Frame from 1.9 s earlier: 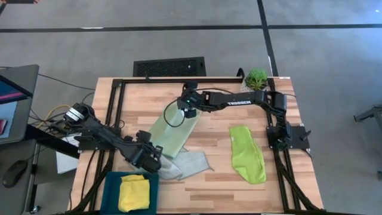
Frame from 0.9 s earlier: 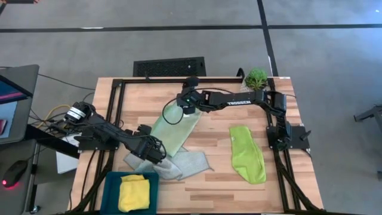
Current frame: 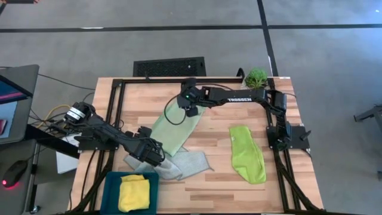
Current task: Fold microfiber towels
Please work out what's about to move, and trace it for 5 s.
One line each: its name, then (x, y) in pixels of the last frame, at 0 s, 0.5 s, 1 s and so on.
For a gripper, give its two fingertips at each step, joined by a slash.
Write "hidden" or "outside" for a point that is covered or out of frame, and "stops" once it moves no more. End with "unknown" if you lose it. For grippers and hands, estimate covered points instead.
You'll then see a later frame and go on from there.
robot's left gripper: (143, 137)/(150, 139) (147, 138)/(153, 140) (148, 137)/(154, 140) (149, 138)/(155, 140) (150, 138)/(156, 140) (153, 139)/(159, 142) (153, 139)/(159, 142) (154, 140)/(159, 142) (154, 140)/(159, 142) (154, 138)/(160, 141) (152, 134)/(158, 136)
robot's right gripper: (183, 100)/(182, 91) (195, 111)/(196, 102) (202, 110)/(204, 102) (202, 107)/(205, 101) (203, 111)/(206, 105) (202, 110)/(205, 104) (200, 111)/(203, 105) (200, 114)/(203, 108) (200, 111)/(201, 110) (193, 110)/(193, 110) (184, 121)/(184, 120)

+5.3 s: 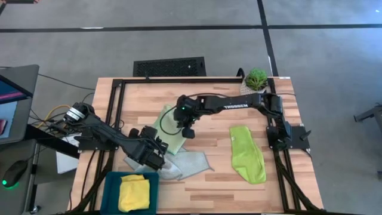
pale green towel: (169, 130) (167, 132) (165, 134) (163, 136) stops
robot's left gripper: (152, 133)/(158, 136) (151, 132)/(157, 135) (150, 131)/(156, 134) (149, 131)/(156, 134) (149, 131)/(155, 134) (147, 132)/(154, 135) (154, 129)/(159, 132) (171, 127)/(174, 132) (175, 142)/(177, 148) (167, 136)/(170, 142) (160, 132)/(164, 137)
robot's right gripper: (178, 127)/(178, 127) (174, 133)/(174, 132) (171, 139)/(171, 139) (171, 144)/(170, 143) (171, 139)/(170, 134) (177, 135)/(174, 126) (190, 130)/(188, 121) (204, 132)/(202, 123) stops

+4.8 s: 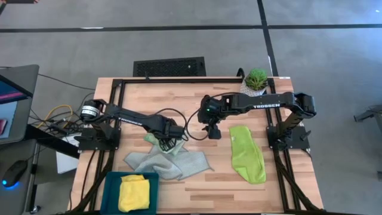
robot's left gripper: (161, 132)/(165, 138) (152, 132)/(156, 137) (146, 135)/(151, 140) (154, 131)/(159, 136) (169, 126)/(171, 132) (170, 118)/(169, 123) (170, 122)/(168, 126) (171, 125)/(169, 129) (168, 122)/(167, 127) (164, 127)/(164, 127) (159, 123)/(159, 123)
robot's right gripper: (203, 130)/(201, 121) (203, 130)/(201, 121) (203, 130)/(201, 121) (203, 130)/(201, 121) (208, 131)/(206, 123) (209, 130)/(207, 121) (208, 129)/(207, 120) (209, 128)/(207, 119) (209, 128)/(207, 119) (209, 125)/(208, 117) (209, 121)/(209, 113)

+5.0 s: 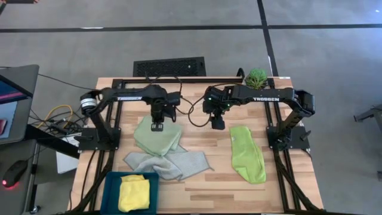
pale green towel: (158, 136) (153, 141) (148, 155) (145, 169) (141, 178) (140, 182) (137, 186) (135, 189) stops
robot's left gripper: (159, 123)/(159, 123) (153, 138)/(153, 138) (143, 160)/(143, 160) (137, 179)/(137, 179) (134, 194)/(134, 194) (130, 200)/(130, 200) (129, 203)/(129, 204) (127, 206)/(127, 207) (129, 204)/(129, 204) (128, 199)/(129, 204) (129, 197)/(131, 204)
robot's right gripper: (209, 121)/(209, 113) (209, 119)/(208, 111) (208, 119)/(208, 111) (207, 119)/(207, 110) (207, 128)/(205, 121) (207, 135)/(204, 127) (207, 140)/(203, 132) (208, 144)/(204, 137) (208, 144)/(204, 137) (208, 144)/(204, 137) (203, 148)/(198, 140)

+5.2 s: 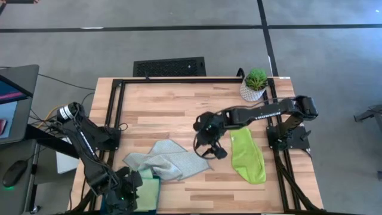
gray towel: (169, 161) (169, 161) (169, 161) (169, 161) (171, 153) (175, 137) (178, 130) stops
robot's left gripper: (137, 191)/(138, 197) (146, 183)/(147, 189) (148, 180)/(150, 186) (150, 178)/(152, 184) (150, 178)/(152, 184) (154, 173)/(156, 178) (166, 156)/(167, 162) (169, 149)/(170, 155) (172, 146)/(172, 151) (171, 145)/(171, 151) (172, 150)/(172, 151)
robot's right gripper: (201, 157)/(195, 149) (200, 168)/(194, 161) (185, 159)/(180, 151) (178, 159)/(174, 152) (176, 150)/(173, 143) (180, 129)/(181, 122) (187, 129)/(187, 121) (196, 148)/(194, 139) (203, 151)/(200, 143) (204, 149)/(202, 140) (206, 145)/(204, 136)

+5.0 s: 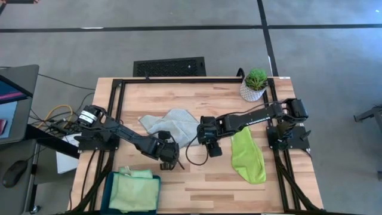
gray towel: (178, 130) (178, 130) (178, 130) (178, 130) (178, 130) (178, 130) (178, 128) (183, 118) (189, 106) (193, 93) (196, 86)
robot's left gripper: (172, 150)/(172, 151) (171, 150)/(171, 150) (171, 150)/(171, 150) (171, 151)/(171, 151) (171, 151)/(171, 151) (172, 152)/(172, 152) (171, 147)/(171, 147) (167, 123)/(167, 123) (164, 86)/(164, 86) (156, 60)/(156, 60) (165, 85)/(165, 85)
robot's right gripper: (206, 145)/(204, 136) (218, 143)/(215, 135) (218, 144)/(215, 136) (214, 142)/(211, 134) (214, 140)/(212, 135) (214, 139)/(213, 137) (214, 134)/(214, 134) (216, 109)/(216, 109) (229, 79)/(229, 79) (237, 63)/(237, 63) (231, 84)/(231, 84)

